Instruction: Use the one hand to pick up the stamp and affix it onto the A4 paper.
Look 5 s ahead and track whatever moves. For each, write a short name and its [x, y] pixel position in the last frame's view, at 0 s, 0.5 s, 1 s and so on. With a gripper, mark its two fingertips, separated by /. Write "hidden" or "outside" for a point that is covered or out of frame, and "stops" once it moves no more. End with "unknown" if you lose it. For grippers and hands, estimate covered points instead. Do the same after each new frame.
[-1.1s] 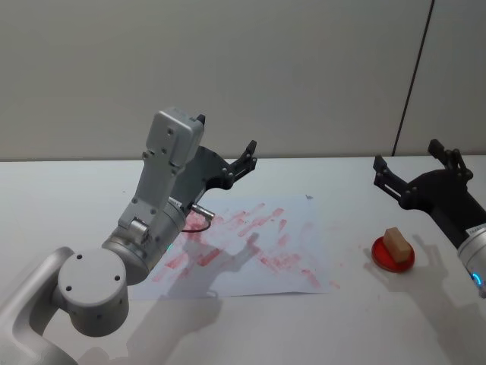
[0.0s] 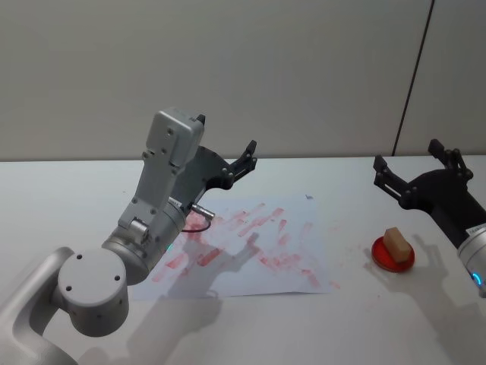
wooden stamp: [396, 246] [396, 246] [396, 246] [396, 246] [396, 246] [396, 246] [396, 246] [393, 241] [361, 209] [313, 198] [283, 220]
right gripper: [378, 157]/[433, 142] [387, 172]/[441, 157] [392, 199]/[444, 186] [389, 225]/[440, 212] [380, 237]/[430, 225] [376, 244]/[421, 233] [382, 245]/[408, 237] [384, 241]/[402, 235] [354, 209]/[371, 203] [307, 197]/[323, 191] [276, 220]/[291, 213]

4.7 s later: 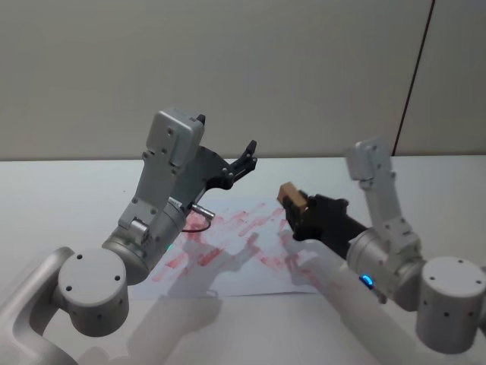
wooden stamp: [292, 200] [277, 233] [276, 245] [279, 248] [277, 230] [321, 192] [388, 217] [406, 226] [399, 234] [396, 241] [395, 246]
right gripper: [285, 200]/[301, 194] [270, 233]/[285, 226] [270, 243]/[284, 236] [273, 247]/[288, 240] [270, 229]/[286, 223] [314, 192]/[331, 186] [381, 216]/[398, 211] [400, 224]/[416, 219] [392, 233]/[408, 227] [379, 237]/[411, 227] [371, 240]/[412, 227]

